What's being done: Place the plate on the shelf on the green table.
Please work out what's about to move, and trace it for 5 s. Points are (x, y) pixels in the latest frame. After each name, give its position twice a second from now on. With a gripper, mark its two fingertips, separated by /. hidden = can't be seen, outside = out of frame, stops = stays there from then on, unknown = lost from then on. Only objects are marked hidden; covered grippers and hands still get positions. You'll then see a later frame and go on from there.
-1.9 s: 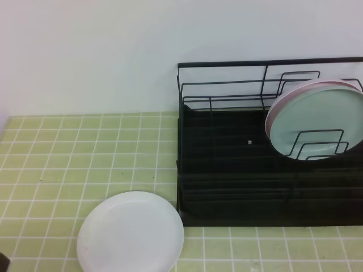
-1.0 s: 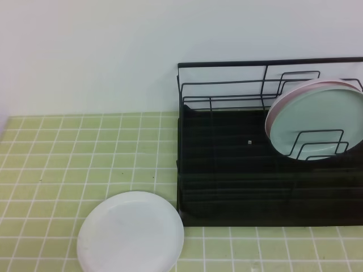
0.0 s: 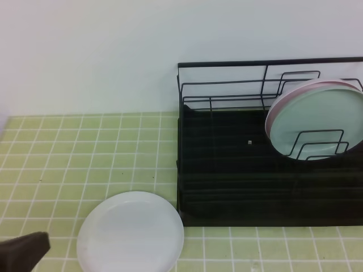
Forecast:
white plate: (130, 234) (130, 234) (130, 234) (130, 234) (130, 234) (126, 230) (118, 225) (108, 209) (162, 194) (216, 207) (215, 211)
left gripper: (46, 233)/(49, 247) (55, 212)/(56, 224) (64, 190)/(63, 201) (74, 192)/(73, 203) (87, 222)/(84, 209) (86, 225)/(83, 203) (76, 211)/(73, 190) (64, 186)/(61, 168) (106, 163)/(102, 160) (157, 172)/(152, 169) (156, 175)/(151, 172)
right gripper: outside outside (360, 242)/(362, 256) (358, 235)/(361, 253) (356, 232)/(359, 250) (355, 235)/(358, 253) (355, 241)/(358, 260) (354, 250)/(357, 269) (344, 205)/(346, 219) (318, 183)/(320, 197) (304, 177)/(305, 193)

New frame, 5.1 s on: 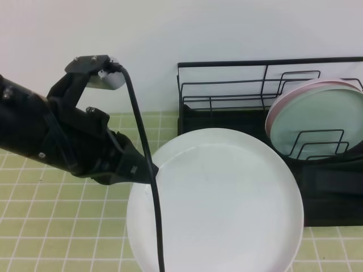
white plate: (215, 211) (219, 211) (222, 211) (226, 210) (299, 134) (329, 109) (329, 106) (323, 113) (320, 134) (319, 137) (319, 137)
left gripper: (156, 175)/(151, 172) (160, 178)/(154, 176) (165, 180)/(156, 179) (169, 182)/(159, 182) (171, 175)/(165, 175) (167, 174)/(164, 174) (163, 176)/(160, 176) (163, 175)/(159, 175) (164, 173)/(160, 173) (164, 173)/(160, 173) (171, 152)/(167, 152)
right gripper: (301, 176)/(302, 192) (289, 179)/(292, 192) (278, 183)/(282, 192) (266, 187)/(272, 192) (333, 108)/(336, 122) outside outside outside (356, 156)/(361, 146) (349, 137)/(359, 129) outside

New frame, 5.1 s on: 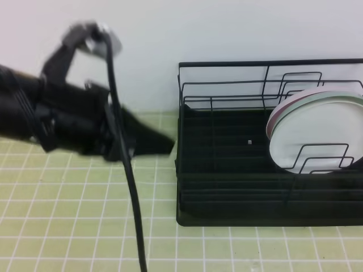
left gripper: (172, 147)/(169, 147) (150, 146)/(148, 154) (141, 159)/(141, 172) (147, 164)/(148, 177) (97, 135)/(99, 148) (37, 236)/(41, 246) (6, 262)/(12, 270) outside outside outside outside

